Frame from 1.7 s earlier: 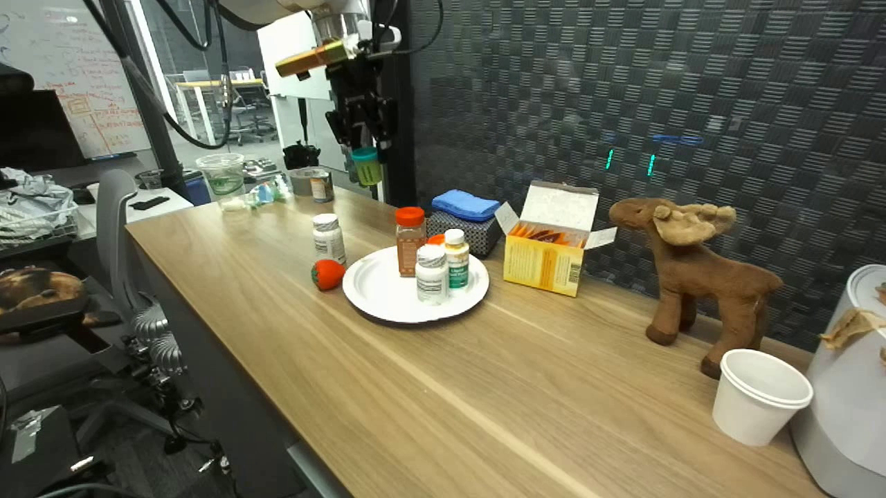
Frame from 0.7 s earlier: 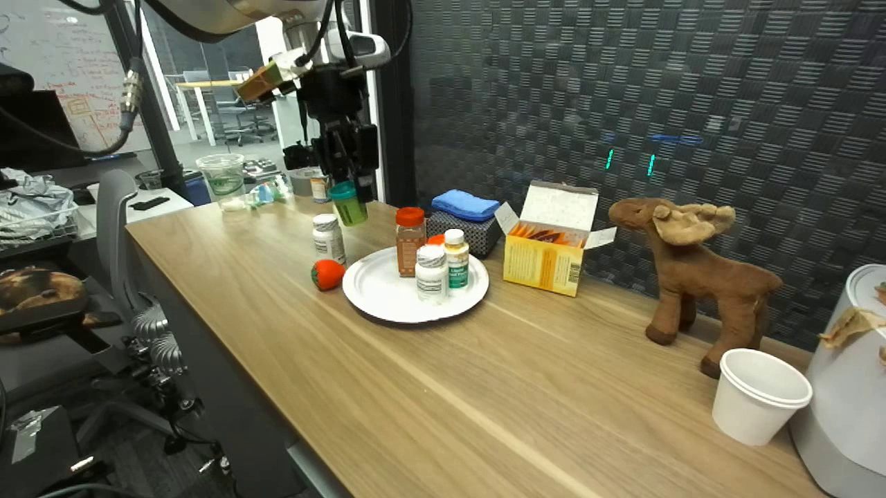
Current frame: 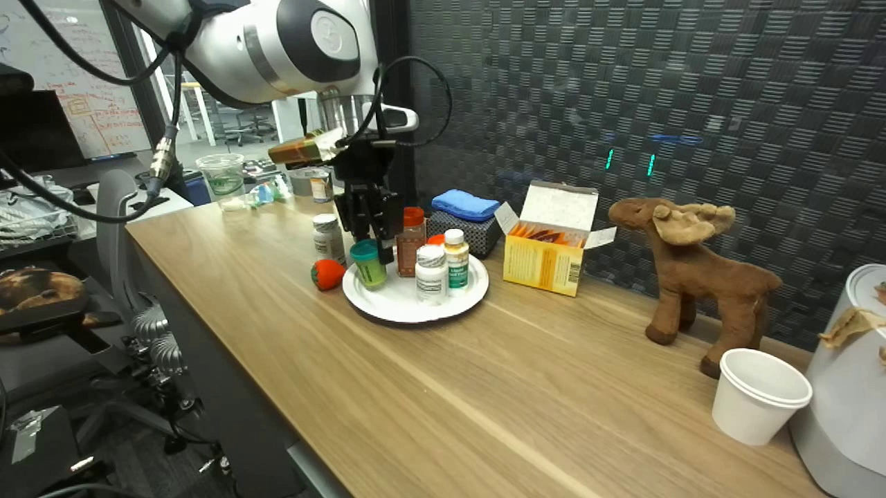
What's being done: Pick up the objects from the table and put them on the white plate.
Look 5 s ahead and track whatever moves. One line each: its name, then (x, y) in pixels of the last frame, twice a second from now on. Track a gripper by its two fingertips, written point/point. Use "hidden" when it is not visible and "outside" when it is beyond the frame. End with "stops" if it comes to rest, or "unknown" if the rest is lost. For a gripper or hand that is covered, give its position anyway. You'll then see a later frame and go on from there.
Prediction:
green tub with teal lid: (368, 264) (381, 267) (394, 269) (399, 269) stops
gripper: (387, 262)/(368, 259) (405, 277)/(386, 273) (416, 271)/(396, 267) (417, 246)/(382, 242) (407, 206)/(375, 209) (380, 175)/(353, 181) (353, 192)/(325, 186) (339, 214)/(311, 203) (333, 226)/(306, 214) (333, 229)/(316, 222) (347, 215)/(336, 210)

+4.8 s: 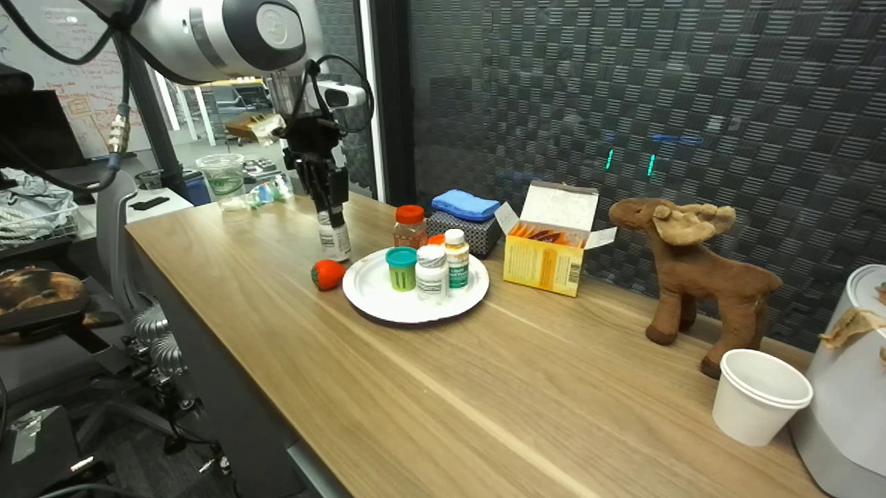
white pill bottle: (334, 234) (348, 238) (362, 243) (375, 248) (378, 259) (381, 268) stops
gripper: (338, 225)/(327, 220) (349, 204)/(341, 197) (349, 219)/(344, 209) (373, 243)/(369, 230) (378, 260)/(373, 246) (380, 262)/(375, 246) (388, 246)/(375, 219) (357, 217)/(338, 195) (328, 223)/(312, 208) (311, 254)/(299, 236) (310, 264)/(299, 244)

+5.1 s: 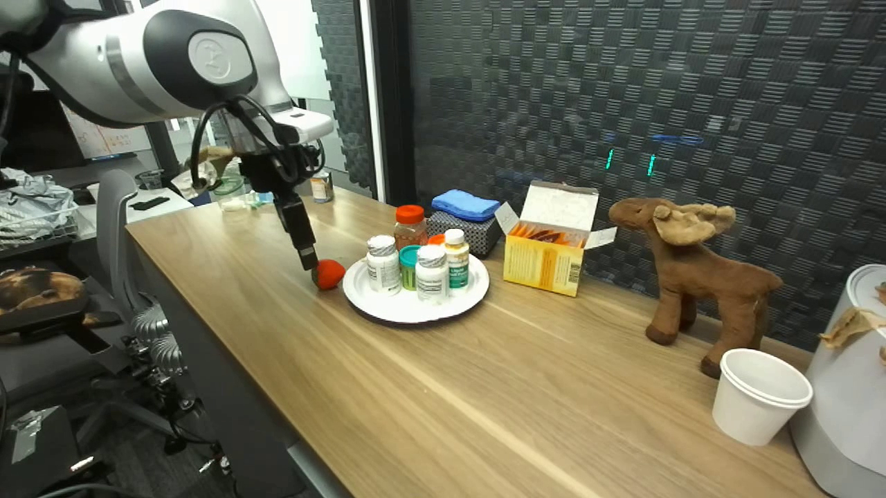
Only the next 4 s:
red toy strawberry: (327, 274) (326, 272) (324, 269) (328, 270) (334, 272) (341, 275) (359, 280) (379, 287) (400, 293)
gripper: (312, 266)/(301, 246) (330, 286)/(313, 262) (324, 287)/(313, 273) (315, 277)/(306, 266) (293, 277)/(289, 267) (324, 292)/(322, 279) (361, 293)/(357, 278) (371, 295)/(364, 281) (378, 293)/(362, 267)

